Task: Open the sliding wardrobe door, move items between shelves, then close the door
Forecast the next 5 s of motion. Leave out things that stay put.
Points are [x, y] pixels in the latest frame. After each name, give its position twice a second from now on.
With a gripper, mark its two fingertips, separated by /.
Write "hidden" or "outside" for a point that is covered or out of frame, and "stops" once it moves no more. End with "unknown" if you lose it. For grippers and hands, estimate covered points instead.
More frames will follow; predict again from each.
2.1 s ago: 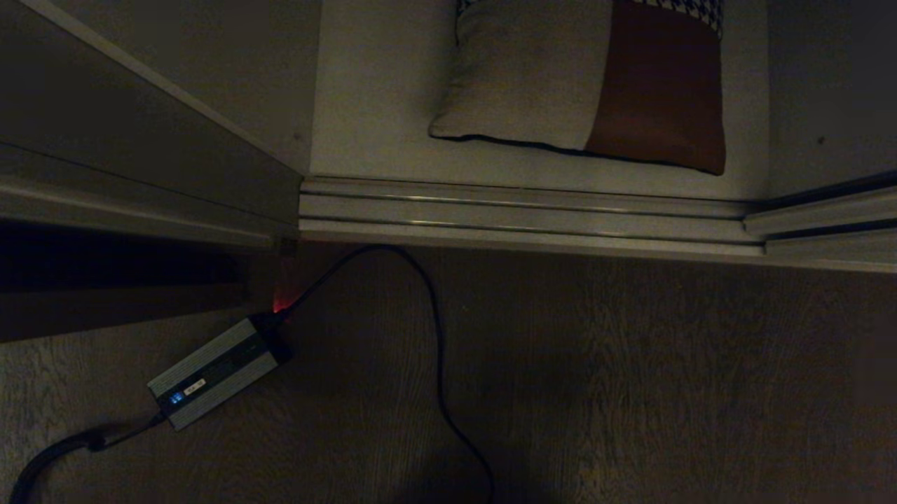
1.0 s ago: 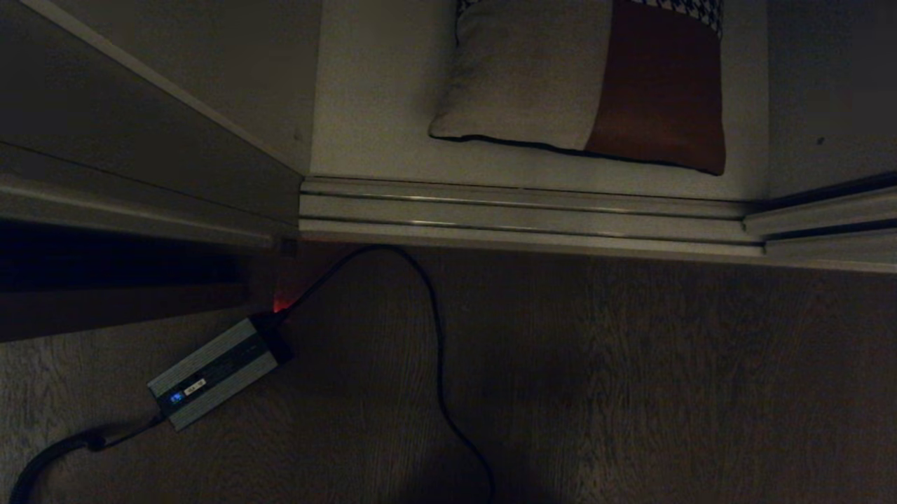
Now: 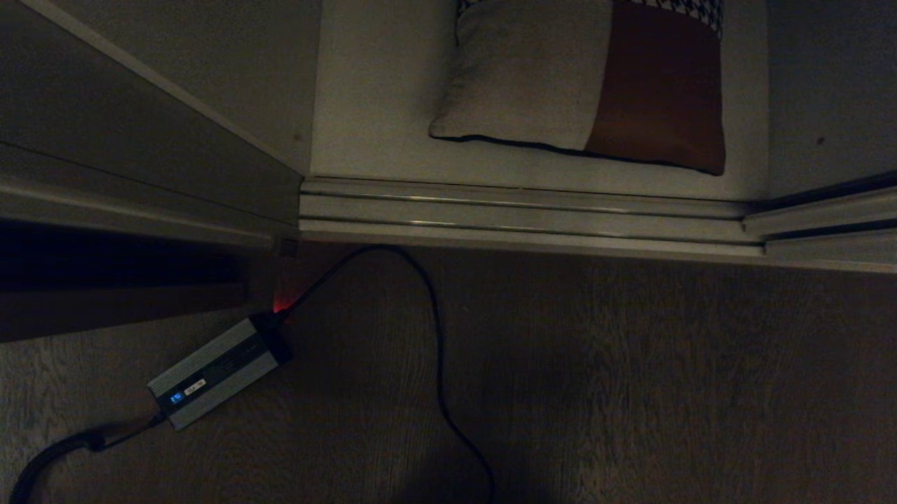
beige, brown and houndstooth cushion: [586, 53] [586, 53] [586, 53] [585, 51] [579, 22] stops
robot's left gripper: outside outside outside outside outside outside outside outside [203, 476]/[204, 477] [309, 422]/[310, 422] [372, 349]/[373, 349]

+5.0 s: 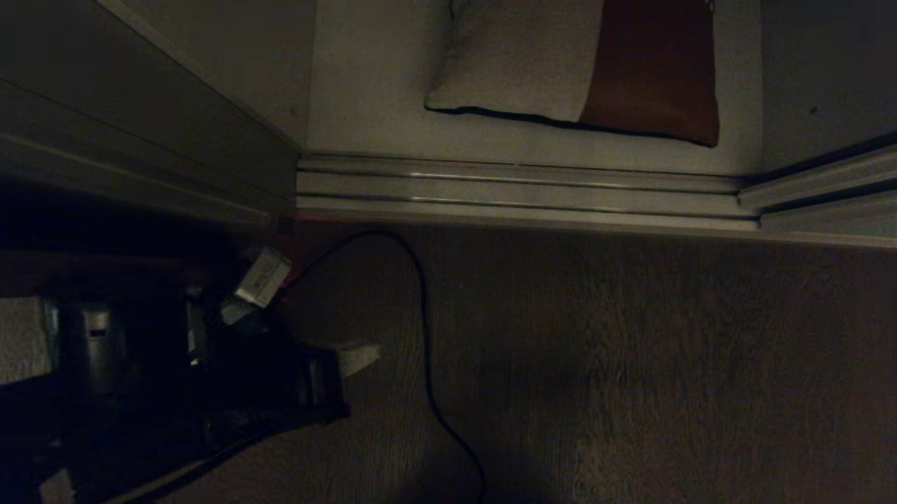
robot's left gripper: [372, 349]/[373, 349] [394, 260]/[395, 259] [406, 218]/[418, 214] [411, 189]/[449, 166] [411, 149]/[454, 117] [424, 125]/[467, 92] [438, 120]/[481, 93] [436, 123]/[483, 109] [426, 111]/[473, 100] [438, 107]/[464, 101] [449, 99]/[450, 99]

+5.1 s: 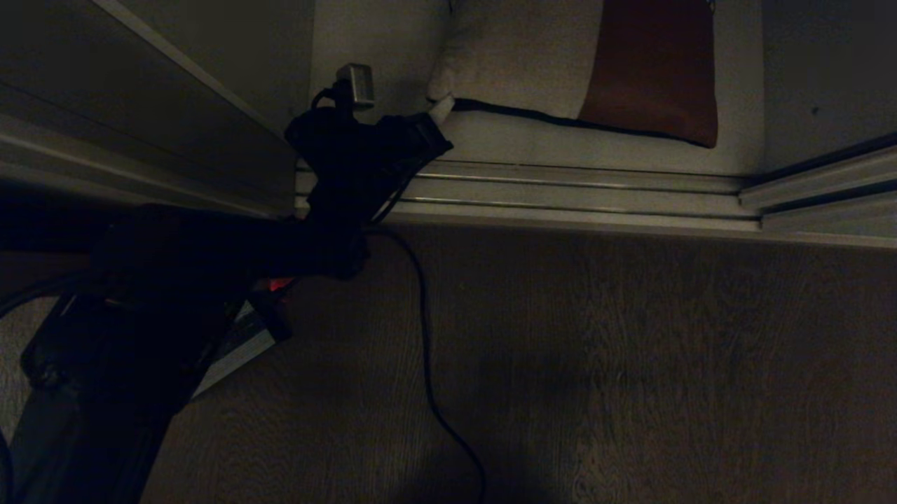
beige, brown and houndstooth cushion: [579, 25] [573, 43] [568, 61] [564, 74] [560, 81] [560, 81] [561, 79] [566, 73] [569, 70] stops
robot's left gripper: [448, 101]/[449, 100] [463, 158]/[464, 158] [491, 190]/[492, 190] [481, 209]/[482, 208] [461, 212]/[462, 211] [460, 210]/[461, 210] [463, 204]/[464, 203] [468, 199]/[469, 198] [471, 193]/[472, 193] [476, 193]/[477, 193] [493, 193]/[494, 192]
robot's right gripper: outside outside outside outside outside outside outside [812, 411]/[813, 411] [722, 342]/[723, 343] [733, 291]/[734, 291] [749, 249]/[750, 250]

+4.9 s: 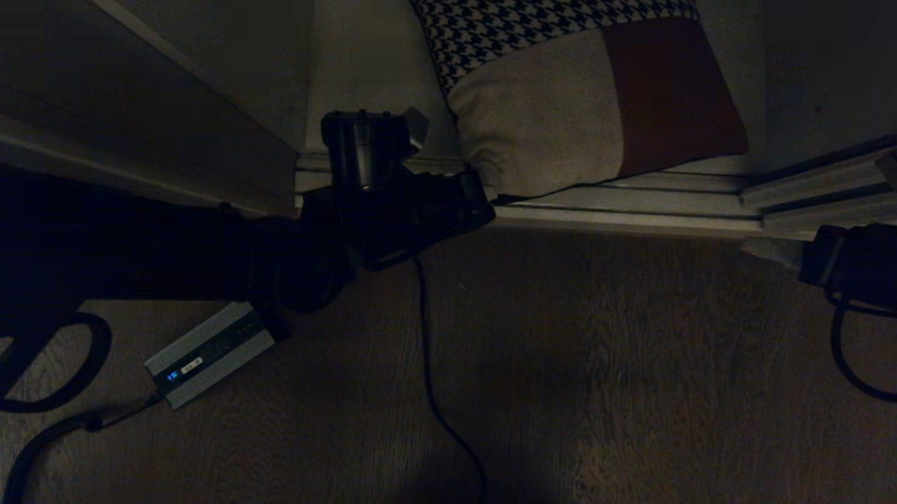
robot's right gripper: [750, 249]/[751, 250] [732, 252]/[751, 259] [706, 232]/[740, 243] [687, 218]/[725, 230] [709, 176]/[743, 199] [701, 162]/[734, 185] [697, 143]/[724, 168] [695, 123]/[721, 147] [698, 112]/[722, 138] [697, 126]/[709, 138] [699, 143]/[700, 144]

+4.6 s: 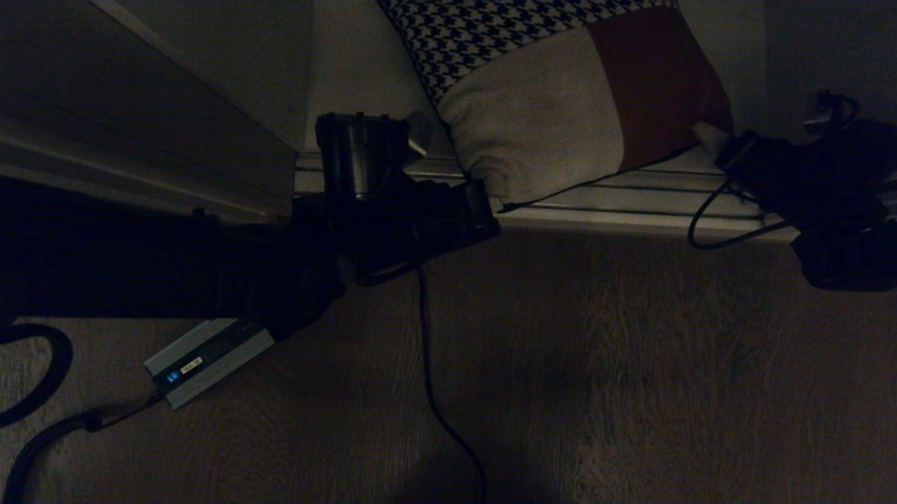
beige, brown and houndstooth cushion: [558, 64] [564, 72] [570, 80] [579, 96] [584, 102] [594, 112] [604, 119] [626, 136] [671, 174] [705, 221] [734, 272]
robot's left gripper: [497, 205]/[499, 204] [504, 207]/[506, 207] [530, 193]/[532, 192] [545, 201]/[547, 201] [527, 211]/[529, 211] [517, 220]/[519, 220] [514, 220]/[516, 219] [531, 239]/[533, 239] [556, 256]/[559, 256] [563, 290]/[565, 291] [570, 269]/[573, 269]
robot's right gripper: [700, 131]/[705, 136] [698, 149]/[699, 150] [707, 170]/[707, 171] [707, 184]/[708, 185] [702, 211]/[702, 212] [686, 239]/[687, 239] [684, 247]/[684, 248] [720, 240]/[720, 241] [794, 263]/[792, 264] [880, 311]/[877, 311] outside

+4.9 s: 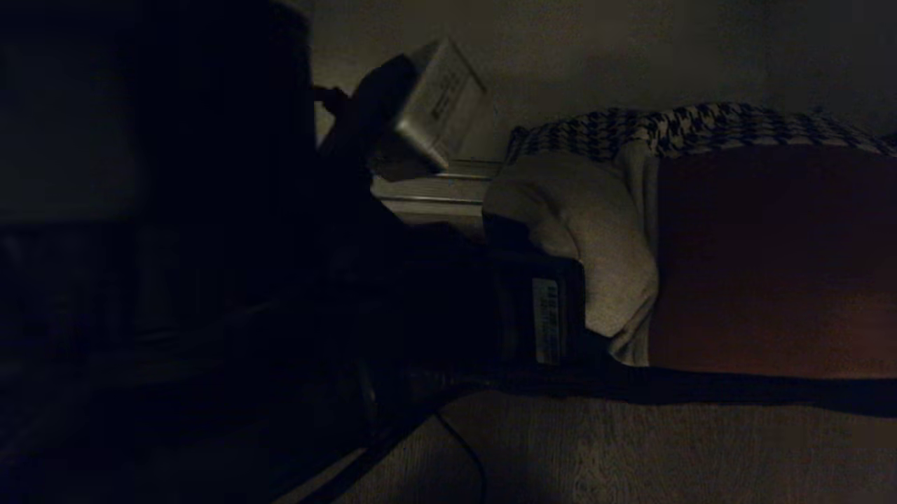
beige, brown and houndstooth cushion: [729, 259] [748, 309] [767, 359] [785, 404] [792, 371] [779, 401] [778, 406] [781, 404] [784, 407] [783, 408] [773, 407]
robot's left gripper: [574, 275]/[577, 276] [579, 229]/[583, 230] [577, 200]/[582, 200] [587, 233]/[592, 234] [587, 236]/[593, 237] [591, 251]/[596, 252] [596, 259]/[601, 260] [603, 246]/[608, 247] [590, 215]/[595, 216] [604, 194]/[610, 194] [605, 194]/[611, 195]

